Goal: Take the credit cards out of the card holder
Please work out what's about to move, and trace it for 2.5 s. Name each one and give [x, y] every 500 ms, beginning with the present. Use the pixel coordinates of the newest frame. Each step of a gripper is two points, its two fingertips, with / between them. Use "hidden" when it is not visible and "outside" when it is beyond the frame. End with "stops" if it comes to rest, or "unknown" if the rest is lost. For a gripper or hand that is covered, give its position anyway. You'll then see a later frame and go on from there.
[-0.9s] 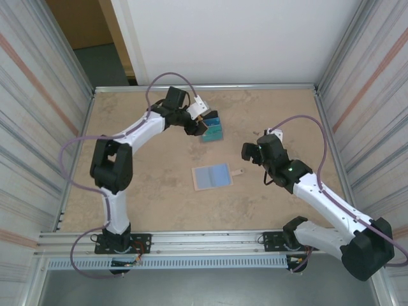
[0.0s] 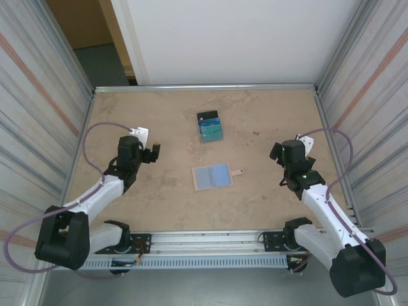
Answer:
robot's left gripper: [132, 138]/[155, 143] [118, 143]/[141, 143] [125, 143]/[146, 145] stops
robot's right gripper: [281, 146]/[304, 156] [275, 145]/[298, 150] [273, 138]/[295, 141] [274, 134]/[296, 137] [276, 145]/[298, 148] [274, 136]/[295, 138]

